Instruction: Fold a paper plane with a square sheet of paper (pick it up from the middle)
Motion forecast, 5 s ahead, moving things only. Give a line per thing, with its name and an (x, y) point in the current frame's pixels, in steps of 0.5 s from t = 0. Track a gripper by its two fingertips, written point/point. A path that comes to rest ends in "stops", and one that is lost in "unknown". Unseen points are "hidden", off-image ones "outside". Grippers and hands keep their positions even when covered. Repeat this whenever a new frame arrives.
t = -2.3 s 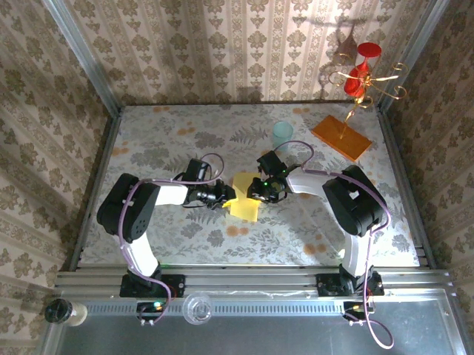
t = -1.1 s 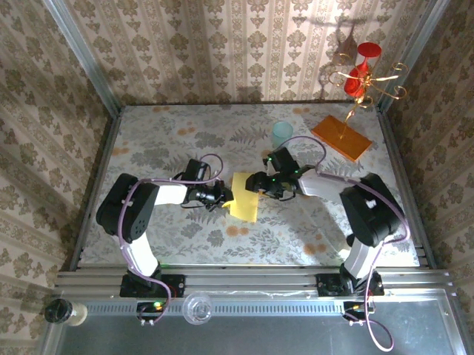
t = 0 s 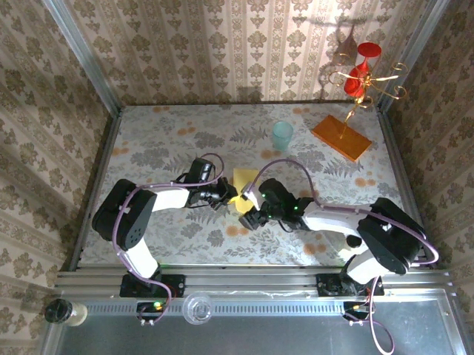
robot's left gripper: (239, 196)/(239, 196) (239, 197)/(239, 196) (239, 197)/(239, 196) (239, 197)/(239, 196) (227, 194)/(231, 189) (234, 183)/(239, 179) (240, 191)/(242, 190) stops
robot's right gripper: (242, 215)/(254, 201) (239, 214)/(249, 199) (243, 211)/(249, 201) (245, 210)/(250, 203) (245, 208)/(247, 206) (246, 214)/(246, 214) (246, 215)/(247, 215) (252, 212)/(252, 212) stops

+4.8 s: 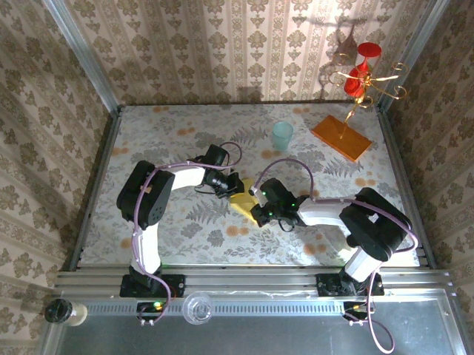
robot's left gripper: (243, 193)/(244, 193) (243, 193)/(244, 193) (243, 192)/(244, 192) (239, 188)/(240, 187) (238, 190)/(238, 189) (238, 189)/(239, 189) (233, 180)/(235, 179) (240, 201)/(242, 200) (243, 202)/(244, 201) (243, 208)/(244, 207) (242, 209)/(243, 208)

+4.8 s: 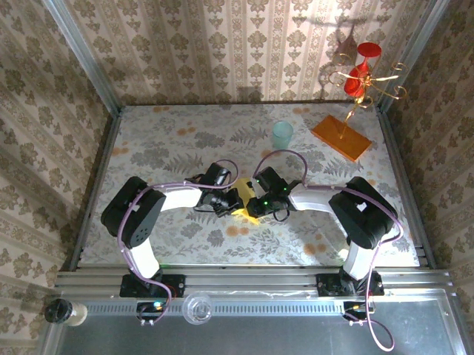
robot's right gripper: (251, 210)/(253, 209) (250, 210)/(253, 209) (255, 200)/(262, 199) (251, 216)/(252, 215) (247, 216)/(247, 216) (247, 218)/(248, 218) (248, 218)/(249, 218) (256, 223)/(257, 223) (254, 212)/(258, 212) stops

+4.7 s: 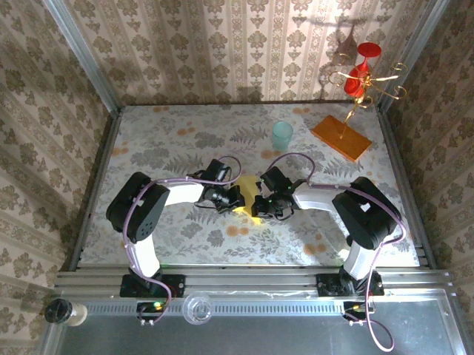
robot's left gripper: (244, 206)/(244, 206) (247, 203)/(248, 203) (249, 205)/(250, 205) (245, 202)/(246, 202) (232, 193)/(234, 192) (227, 185)/(231, 183) (240, 196)/(243, 194) (240, 201)/(242, 200) (239, 202)/(241, 201) (240, 203)/(242, 202) (241, 201)/(244, 199)
robot's right gripper: (254, 213)/(255, 214) (254, 213)/(254, 213) (254, 213)/(254, 213) (255, 213)/(255, 213) (255, 213)/(255, 213) (249, 205)/(251, 206) (250, 205)/(251, 205) (250, 204)/(251, 204) (247, 208)/(248, 208) (257, 217)/(257, 217) (261, 212)/(263, 213)

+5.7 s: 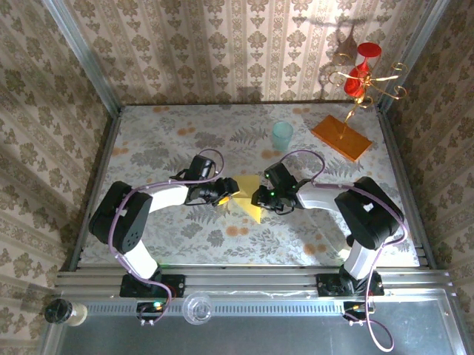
yellow paper sheet: (247, 195) (247, 195) (247, 195) (247, 195) (247, 195) (245, 193) (239, 187) stops
robot's left gripper: (229, 197)/(238, 191) (231, 200)/(239, 195) (237, 195)/(243, 190) (239, 192)/(244, 189) (239, 196)/(243, 194) (239, 196)/(240, 196) (231, 190)/(231, 190) (237, 189)/(237, 189) stops
robot's right gripper: (255, 201)/(259, 202) (255, 201)/(259, 202) (255, 200)/(259, 202) (255, 200)/(259, 202) (255, 200)/(259, 202) (255, 199)/(260, 201) (262, 188)/(273, 187) (249, 201)/(259, 195) (247, 206)/(255, 201) stops

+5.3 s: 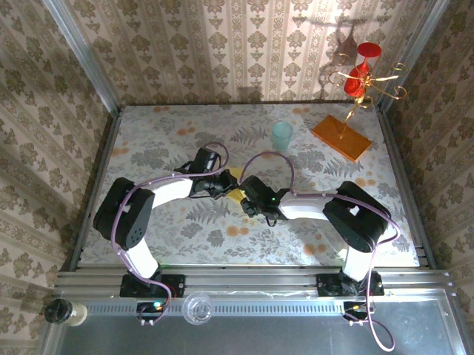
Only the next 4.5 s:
robot's left gripper: (237, 188)/(239, 187) (222, 179)/(228, 174) (215, 184)/(222, 177) (217, 192)/(224, 185) (230, 196)/(238, 189) stops
robot's right gripper: (247, 202)/(252, 199) (248, 201)/(251, 199) (247, 204)/(249, 203) (247, 206)/(249, 205) (247, 207)/(249, 206) (246, 207)/(250, 206) (246, 209)/(251, 208) (243, 206)/(248, 204) stops

